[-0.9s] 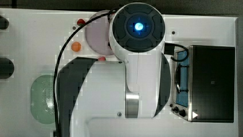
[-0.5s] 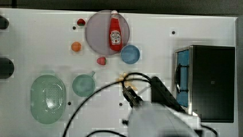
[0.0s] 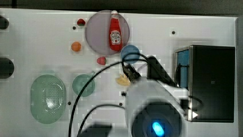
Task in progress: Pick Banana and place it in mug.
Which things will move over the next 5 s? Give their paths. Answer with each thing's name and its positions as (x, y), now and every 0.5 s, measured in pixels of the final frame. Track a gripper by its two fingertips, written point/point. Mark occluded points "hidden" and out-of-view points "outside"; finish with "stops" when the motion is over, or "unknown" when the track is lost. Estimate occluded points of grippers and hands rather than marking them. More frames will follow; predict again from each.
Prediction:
yellow peeled banana: (126, 82) hidden hidden hidden hidden (125, 80) hidden (77, 91) (70, 92) (81, 87) (82, 86)
gripper: (146, 92)/(131, 72) (132, 96)/(121, 83) (133, 85)/(122, 72) (133, 90)/(124, 79) (129, 85)/(125, 81) (131, 82)/(127, 77) (127, 82)/(121, 76) (90, 93)/(84, 85) (59, 99)/(54, 93) (76, 91)/(72, 85) (79, 95)/(72, 82)

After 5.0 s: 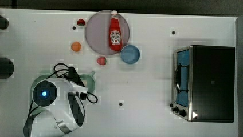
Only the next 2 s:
yellow peeled banana: (82, 86) (87, 87) stops
gripper: (78, 94)/(72, 83) (76, 97)/(67, 82) (93, 89)/(82, 69) (140, 92)/(125, 66) (149, 95)/(134, 71)

